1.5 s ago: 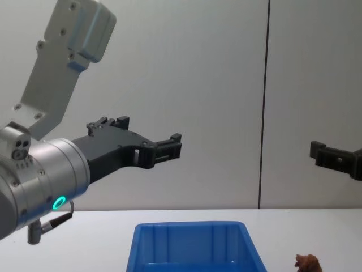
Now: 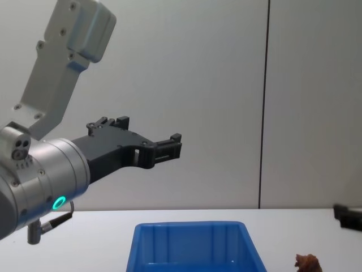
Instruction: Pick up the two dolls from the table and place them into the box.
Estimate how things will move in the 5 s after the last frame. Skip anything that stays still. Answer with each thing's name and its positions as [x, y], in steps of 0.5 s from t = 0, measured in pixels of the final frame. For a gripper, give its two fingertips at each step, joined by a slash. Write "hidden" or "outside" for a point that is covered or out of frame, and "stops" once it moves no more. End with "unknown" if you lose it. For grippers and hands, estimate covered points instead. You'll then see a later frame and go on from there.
pink pig figurine: hidden hidden hidden hidden [361, 265] [335, 251] [291, 226] [247, 202] hidden hidden hidden
right gripper: [337, 214]/[361, 196] outside outside outside outside outside outside [233, 209]/[255, 196] [214, 220]/[250, 197] [232, 221]/[274, 197] [278, 241]/[321, 218]

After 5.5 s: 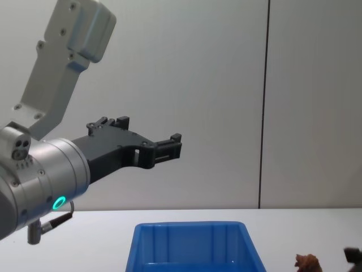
brown lion figurine: [311, 270] [311, 270] [311, 270] [300, 245] [277, 215] [232, 226] [215, 271] hidden hidden hidden hidden
left gripper: [124, 126]/[178, 144] [124, 126]/[178, 144] [124, 126]/[178, 144] [124, 126]/[178, 144] [124, 126]/[178, 144] [124, 126]/[178, 144] [124, 126]/[178, 144] [122, 126]/[175, 145] [114, 128]/[168, 148] [80, 156]/[137, 176] [29, 201]/[90, 220]
right gripper: [306, 271]/[348, 257] outside outside outside [282, 239]/[303, 228] [237, 225]/[263, 210] [229, 231]/[266, 208] [252, 227]/[294, 204] [276, 228]/[318, 206] [288, 228]/[329, 206] [291, 227]/[333, 206]

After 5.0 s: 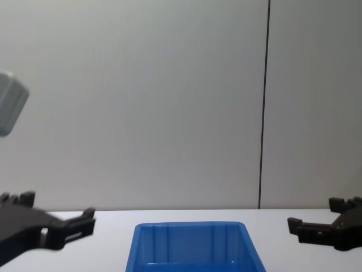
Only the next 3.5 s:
small blue toy: hidden hidden hidden hidden hidden hidden [84, 257] [126, 205]
left gripper: [29, 201]/[90, 220] [13, 239]/[71, 257] [25, 261]/[78, 271] outside outside outside [70, 253]/[92, 264] [112, 200]/[134, 209]

